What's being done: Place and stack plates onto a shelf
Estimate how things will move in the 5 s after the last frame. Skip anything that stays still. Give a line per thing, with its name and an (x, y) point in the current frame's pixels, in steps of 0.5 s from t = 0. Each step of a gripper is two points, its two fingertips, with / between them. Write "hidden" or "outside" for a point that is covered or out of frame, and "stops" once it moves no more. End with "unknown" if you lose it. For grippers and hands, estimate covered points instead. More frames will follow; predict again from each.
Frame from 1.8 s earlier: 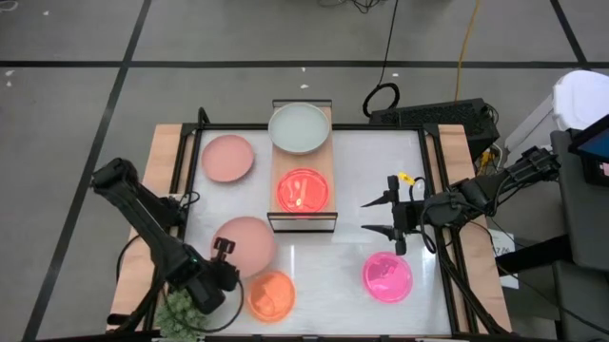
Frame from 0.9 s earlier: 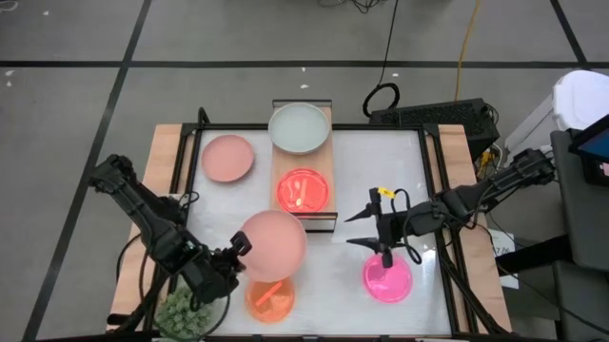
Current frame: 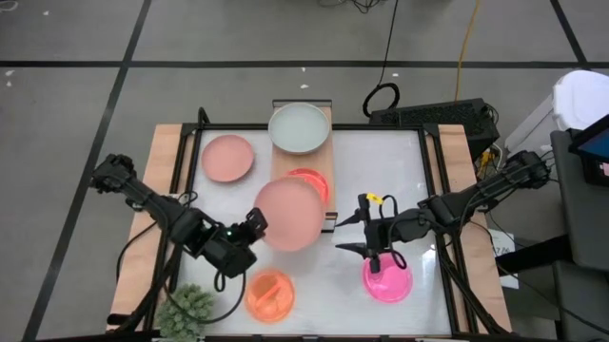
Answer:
pale pink plate: (288, 214) (294, 180) (289, 140) (295, 119) (299, 114) (300, 120) (301, 125) stops
robot's left gripper: (264, 234)/(264, 234) (269, 201)/(269, 202) (266, 162)/(265, 163) (277, 135)/(276, 135) (280, 139)/(279, 139) (282, 143)/(281, 144) (282, 143)/(281, 146) (287, 138)/(285, 148) (289, 138)/(289, 145) (294, 149)/(294, 155) (296, 150)/(296, 156)

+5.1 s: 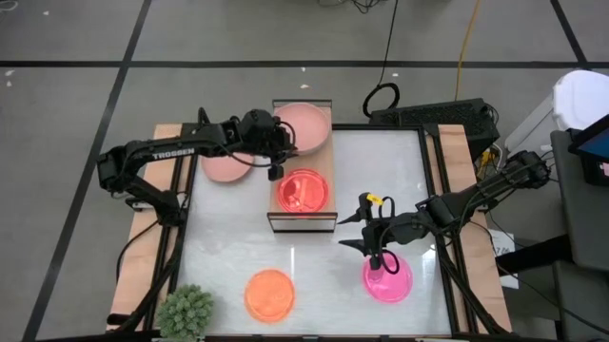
robot's left gripper: (296, 151)/(297, 156) (295, 163)/(295, 169) (281, 186)/(282, 192) (276, 162)/(277, 168) (276, 156)/(277, 162) (277, 149)/(278, 154) (272, 161)/(274, 166) (273, 201)/(272, 208) (271, 208)/(270, 215) stops
robot's right gripper: (339, 240)/(336, 224) (344, 240)/(341, 224) (352, 252)/(350, 236) (353, 253)/(350, 236) (353, 252)/(350, 236) (353, 252)/(350, 236) (357, 256)/(354, 240) (385, 280)/(382, 264) (401, 303)/(397, 289) (405, 306)/(402, 295) (403, 307)/(399, 296)

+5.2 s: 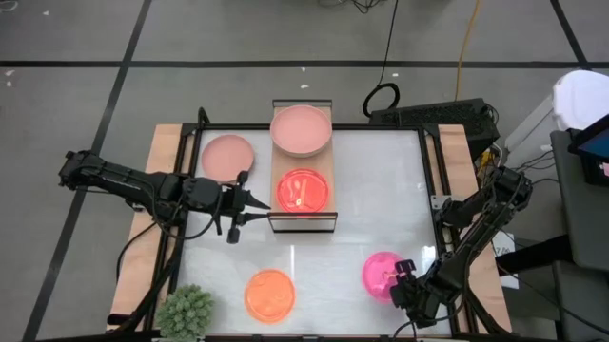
translucent magenta plate: (387, 276) (386, 276) (397, 272) (391, 276) (375, 260) (358, 241) (337, 213) (315, 185) (310, 186) (305, 187) (301, 188)
robot's right gripper: (403, 304)/(400, 294) (403, 299)/(401, 293) (404, 299)/(404, 298) (403, 299)/(403, 299) (391, 287)/(391, 287) (373, 266)/(373, 266) (350, 237)/(350, 237) (327, 207)/(327, 207) (317, 206)/(317, 206) (311, 204)/(311, 204) (311, 203)/(311, 203)

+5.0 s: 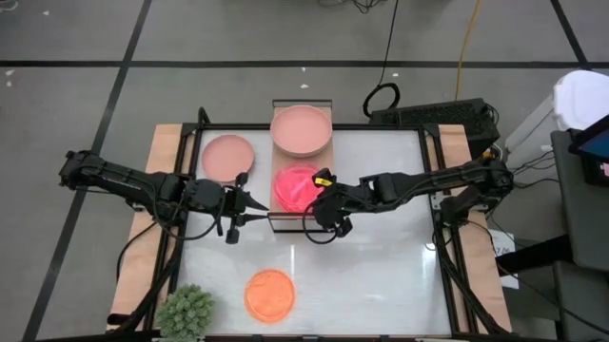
robot's left gripper: (269, 210)/(268, 217) (269, 210)/(268, 217) (269, 210)/(268, 217) (269, 210)/(268, 217) (269, 210)/(268, 217) (269, 210)/(268, 217) (268, 210)/(268, 217) (263, 198)/(264, 204) (242, 180)/(244, 186) (235, 179)/(238, 184) (233, 175)/(241, 185)
robot's right gripper: (311, 203)/(311, 203) (312, 204)/(312, 204) (312, 206)/(310, 201) (315, 214)/(312, 204) (319, 210)/(318, 207) (319, 204)/(319, 203) (319, 203)/(319, 203) (354, 205)/(354, 205) (372, 211)/(372, 211) stops

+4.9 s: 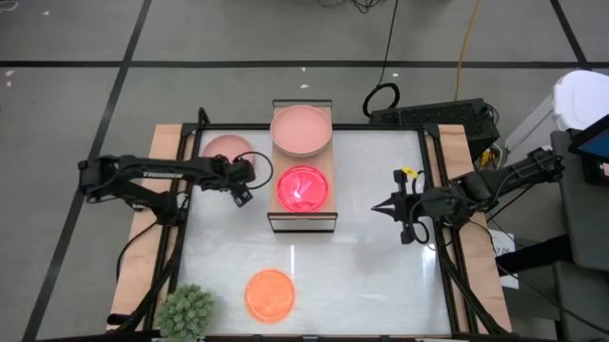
pale pink plate: (227, 158) (227, 158) (227, 158) (227, 157) (227, 154) (227, 137) (241, 125) (277, 120) (298, 119) (300, 123) (301, 127)
robot's left gripper: (234, 175)/(241, 186) (232, 170)/(241, 179) (231, 175)/(235, 182) (233, 180)/(234, 182) (239, 177)/(239, 178) (234, 167)/(235, 168) (247, 153)/(247, 153) (272, 155)/(272, 155) (289, 145)/(289, 146) stops

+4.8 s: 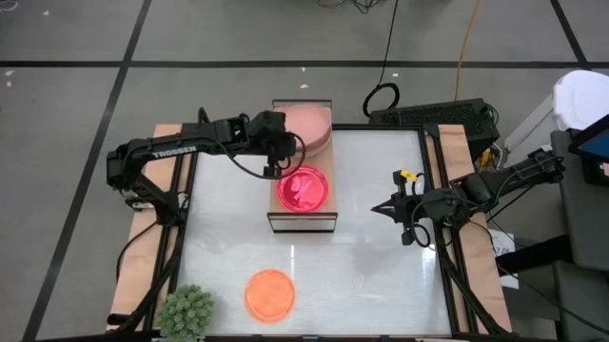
robot's left gripper: (292, 146)/(292, 148) (293, 142)/(293, 150) (294, 155)/(295, 162) (285, 205)/(284, 214) (261, 265)/(259, 273) (255, 284)/(252, 293) (259, 297)/(256, 305) (265, 296)/(261, 303) (259, 267)/(261, 274) (251, 270)/(255, 275) (251, 275)/(255, 280)
robot's right gripper: (371, 208)/(371, 208) (371, 208)/(371, 208) (372, 208)/(372, 208) (371, 209)/(371, 209) (358, 229)/(358, 229) (329, 257)/(329, 257) (314, 284)/(314, 284) stops

